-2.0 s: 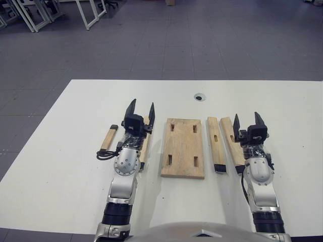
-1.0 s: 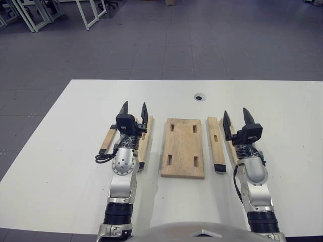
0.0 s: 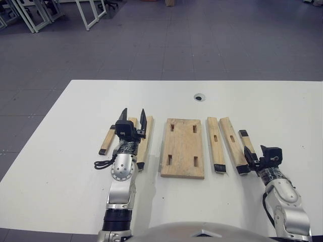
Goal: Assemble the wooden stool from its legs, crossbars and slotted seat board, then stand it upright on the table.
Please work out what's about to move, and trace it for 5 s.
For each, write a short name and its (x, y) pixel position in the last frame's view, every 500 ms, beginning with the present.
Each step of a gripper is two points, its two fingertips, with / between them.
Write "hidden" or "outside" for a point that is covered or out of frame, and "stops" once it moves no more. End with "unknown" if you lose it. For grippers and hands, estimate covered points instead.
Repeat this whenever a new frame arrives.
short wooden crossbar with black ends: (248, 145) (248, 145) (241, 131) (221, 97) (201, 95) (191, 105) (192, 104) (139, 109) (120, 125) (116, 129) (115, 131)
left gripper: (127, 108)/(143, 108) (126, 109)/(143, 110) (141, 103)/(154, 103) (177, 86)/(183, 84) (182, 82)/(188, 80) (188, 91)/(196, 88) (186, 91)/(191, 89) (133, 100)/(137, 97) (114, 115)/(119, 113) (111, 119)/(116, 118) (111, 120)/(116, 120)
right gripper: (245, 146)/(261, 145) (244, 152)/(257, 152) (240, 140)/(251, 139) (224, 110)/(233, 104) (207, 109)/(215, 100) (197, 118)/(204, 109) (198, 118)/(205, 109) (207, 119)/(220, 106) (210, 125)/(223, 114) (211, 127)/(224, 116) (212, 127)/(225, 116)

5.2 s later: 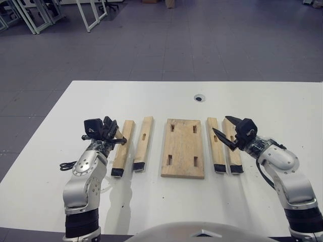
short wooden crossbar with black ends: (115, 131) (115, 131) (115, 131) (115, 131) (115, 131) (115, 131) (116, 103) (148, 65) (197, 74) (199, 75) (202, 80)
slotted wooden leg: (123, 148) (123, 148) (123, 148) (123, 148) (123, 148) (123, 148) (129, 122) (171, 88) (220, 99) (223, 101) (224, 106)
left gripper: (111, 121)/(116, 120) (96, 86)/(105, 86) (115, 94)/(121, 93) (112, 116)/(124, 116) (110, 138)/(126, 138) (107, 160)/(129, 161) (119, 139)/(134, 138) (150, 111)/(161, 112) (186, 123)/(193, 127) (187, 124)/(194, 130) (177, 123)/(181, 131)
right gripper: (212, 128)/(225, 116) (212, 128)/(225, 117) (210, 129)/(223, 118) (210, 131)/(223, 121) (209, 134)/(222, 123) (209, 136)/(222, 126) (206, 132)/(219, 123) (204, 121)/(213, 115) (202, 108)/(211, 106) (202, 107)/(208, 107) (206, 110)/(209, 111)

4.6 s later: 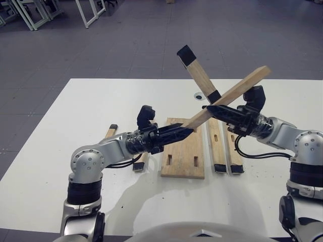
slotted wooden seat board: (183, 148) (183, 148) (178, 149) (173, 151) (168, 152) (168, 153) (168, 151) (169, 150) (172, 151) (174, 152) (176, 153)
short wooden crossbar with black ends: (199, 75) (202, 81) (199, 87) (196, 93) (192, 98) (179, 103) (179, 104) (179, 104) (184, 105) (188, 107) (192, 108)
slotted wooden leg: (223, 101) (224, 107) (220, 108) (217, 108) (213, 108) (202, 108) (202, 108) (202, 109) (206, 111) (211, 113) (214, 115)
left gripper: (187, 125)/(194, 130) (175, 122)/(178, 132) (167, 129)/(168, 142) (159, 137)/(158, 152) (151, 144)/(148, 162) (151, 144)/(148, 162) (152, 142)/(150, 160) (152, 140)/(151, 158) (154, 140)/(152, 158) (155, 139)/(154, 157) (155, 138)/(157, 155)
right gripper: (202, 107)/(207, 107) (206, 111)/(210, 111) (205, 112)/(206, 114) (204, 114)/(203, 116) (203, 115)/(199, 118) (194, 116)/(190, 120) (194, 115)/(190, 121) (194, 112)/(190, 121) (226, 82)/(216, 92) (252, 52)/(237, 62) (255, 23)/(242, 27)

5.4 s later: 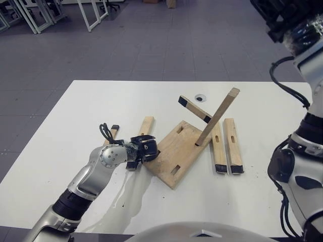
slotted wooden seat board: (178, 153) (179, 139) (178, 127) (182, 135) (184, 135) (184, 135) (184, 135) (184, 135) (184, 135) (183, 135) (188, 141)
short wooden crossbar with black ends: (195, 109) (189, 96) (180, 84) (181, 90) (180, 89) (180, 89) (180, 89) (180, 89) (180, 89) (180, 89) (183, 95)
slotted wooden leg: (218, 117) (210, 101) (200, 85) (202, 89) (202, 88) (202, 88) (202, 88) (202, 88) (202, 88) (202, 88) (204, 92)
slotted wooden leg: (233, 145) (233, 145) (235, 145) (243, 130) (247, 72) (186, 67) (176, 83) (174, 91) (119, 70) (124, 82) (134, 95)
left gripper: (155, 138)/(159, 153) (153, 132)/(164, 141) (153, 130)/(167, 133) (155, 132)/(170, 135) (157, 100)/(172, 103) (184, 83)/(194, 81) (193, 92)/(200, 93) (190, 96)/(196, 96) (134, 74)/(140, 73) (139, 86)/(147, 88) (148, 98)/(155, 103)
right gripper: (257, 0)/(246, 0) (249, 87)/(249, 86) (230, 153)/(248, 153) (239, 141)/(254, 141) (244, 95)/(260, 93) (209, 108)/(217, 97) (199, 117)/(205, 106) (196, 122)/(201, 109) (213, 139)/(212, 124) (202, 144)/(198, 128) (203, 152)/(195, 138)

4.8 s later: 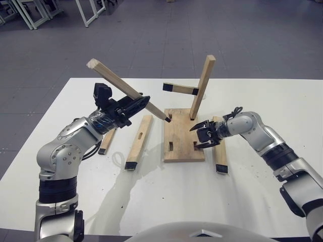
slotted wooden seat board: (183, 135) (196, 150) (201, 155) (201, 155) (200, 156) (201, 155) (202, 154) (206, 153) (207, 151) (206, 150) (205, 149)
short wooden crossbar with black ends: (180, 89) (187, 103) (189, 108) (188, 108) (187, 108) (187, 108) (188, 108) (191, 111) (194, 109) (194, 107) (195, 106)
slotted wooden leg: (202, 88) (208, 97) (209, 100) (209, 101) (207, 101) (207, 101) (208, 100) (214, 100) (214, 98) stops
slotted wooden leg: (220, 146) (227, 145) (230, 144) (229, 145) (228, 145) (229, 145) (230, 145) (233, 144) (234, 144) stops
slotted wooden leg: (128, 90) (144, 103) (154, 112) (159, 116) (164, 114) (165, 114) (167, 114) (174, 114) (175, 112) (174, 110) (173, 108)
left gripper: (142, 93)/(150, 97) (157, 104)/(163, 112) (165, 113)/(170, 121) (169, 117)/(174, 125) (172, 115)/(177, 124) (174, 116)/(178, 124) (175, 116)/(180, 124) (180, 117)/(186, 125) (181, 115)/(187, 122) (168, 86)/(178, 92) (148, 41)/(164, 44)
right gripper: (194, 147)/(189, 131) (215, 160)/(204, 150) (223, 165)/(210, 158) (222, 165)/(210, 157) (221, 164)/(209, 156) (211, 147)/(202, 135) (176, 106)/(175, 89) (177, 104)/(180, 88) (185, 72)/(195, 54) (197, 78)/(207, 61) (212, 117)/(216, 102)

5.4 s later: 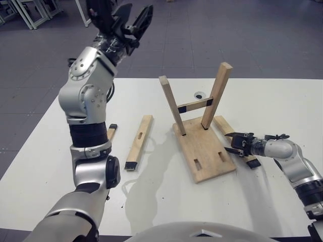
slotted wooden seat board: (203, 149) (198, 151) (193, 153) stops
short wooden crossbar with black ends: (108, 140) hidden hidden hidden (108, 140) (105, 135) (142, 76) (180, 52) (202, 74) (228, 95) (254, 116)
slotted wooden leg: (217, 96) (215, 100) (216, 103) stops
left gripper: (132, 4)/(152, 6) (156, 35)/(174, 37) (159, 27)/(179, 28) (120, 61)/(139, 62) (97, 134)/(110, 136) (97, 142)/(108, 143) (128, 89)/(139, 95) (161, 65)/(172, 75) (174, 79)/(183, 90) (160, 83)/(171, 94) (147, 87)/(158, 98)
right gripper: (224, 148)/(224, 135) (217, 149)/(218, 136) (213, 149)/(216, 137) (218, 138)/(225, 129) (222, 128)/(233, 120) (219, 131)/(229, 124) (208, 100)/(218, 98) (201, 63)/(210, 64) (205, 49)/(212, 50) (232, 76)/(239, 76) (259, 102)/(265, 101)

